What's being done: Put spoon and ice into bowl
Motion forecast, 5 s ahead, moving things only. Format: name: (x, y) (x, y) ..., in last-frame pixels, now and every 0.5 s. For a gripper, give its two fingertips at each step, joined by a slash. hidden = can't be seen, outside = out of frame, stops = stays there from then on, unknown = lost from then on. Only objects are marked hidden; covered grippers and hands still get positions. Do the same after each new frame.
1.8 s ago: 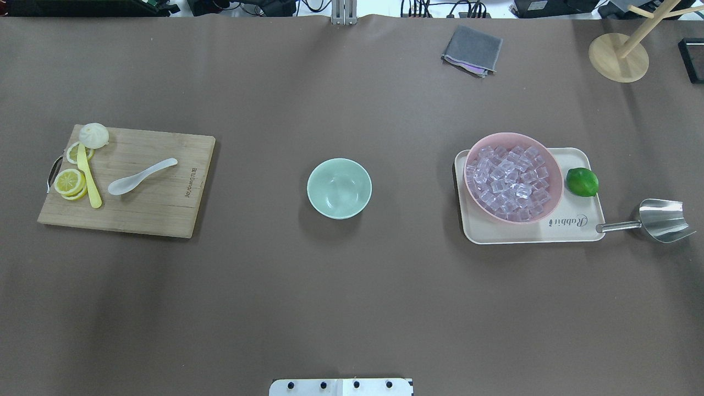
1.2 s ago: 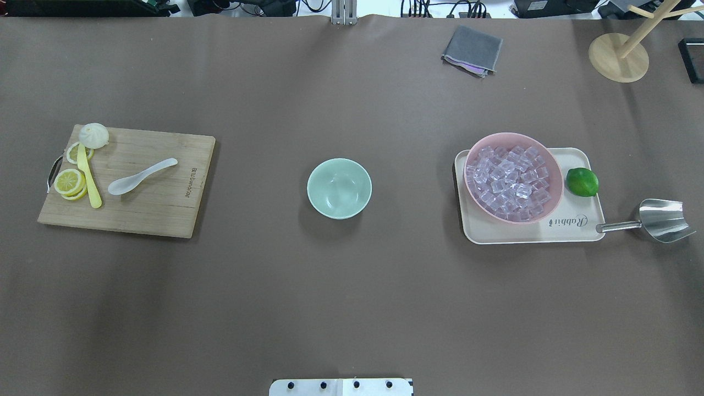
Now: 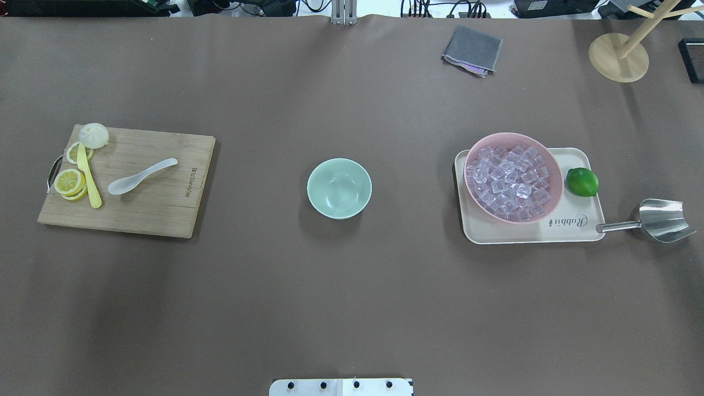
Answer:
white ceramic spoon: (140, 177) (140, 177) (140, 177) (140, 177) (140, 177) (140, 177) (140, 180) (172, 169) (243, 160) (306, 154) (335, 153)
robot's left gripper: outside outside outside (41, 130)/(69, 152) (116, 142)/(138, 164) (139, 160)/(157, 180) (147, 172)/(154, 180) (171, 167)/(175, 172) (248, 154)/(253, 157) (316, 145)/(322, 148) (338, 147)/(344, 150)
robot's right gripper: outside outside outside (697, 144)/outside (639, 139)/(669, 122) (591, 142)/(624, 126) (573, 141)/(606, 127) (564, 145)/(597, 131) (529, 162)/(563, 146) (505, 174)/(537, 157) (501, 178)/(531, 161)

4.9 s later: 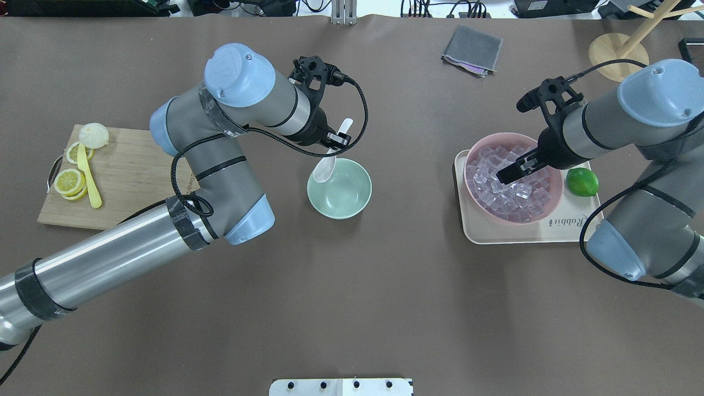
white ceramic spoon: (331, 153) (344, 153) (345, 163) (343, 181) stops
clear ice cube: (498, 174) (498, 174) (498, 174) (498, 174) (503, 171) (504, 156) (462, 153) (373, 175) (345, 190) (340, 199) (343, 204)
robot's left gripper: (335, 146)/(341, 149) (348, 146)/(354, 149) (346, 144)/(359, 149) (321, 135)/(355, 147) (270, 119)/(302, 129) (219, 94)/(249, 103) (105, 81)/(126, 92) (37, 101)/(55, 114) (12, 107)/(32, 118) outside/(7, 108) outside
robot's right gripper: (502, 177)/(532, 159) (498, 176)/(527, 160) (497, 168)/(523, 153) (498, 169)/(523, 154) (502, 168)/(513, 161) (507, 158)/(516, 152) (467, 137)/(477, 133) (360, 175)/(372, 173) (336, 185)/(351, 182) (394, 151)/(434, 144) (545, 132)/(585, 121)

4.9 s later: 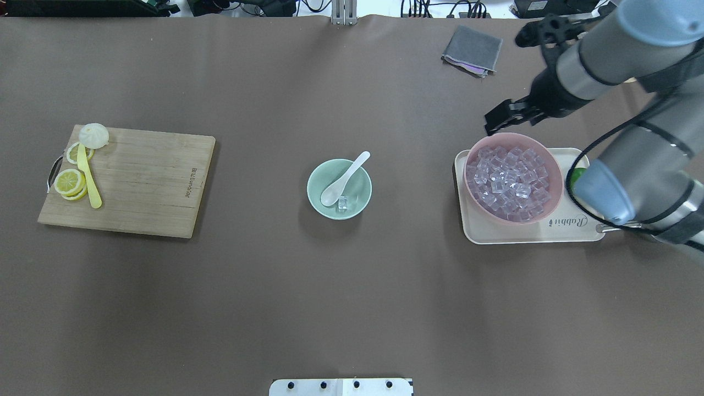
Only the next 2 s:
robot's right gripper: (496, 131)/(536, 122) (655, 152)/(696, 138) outside outside outside

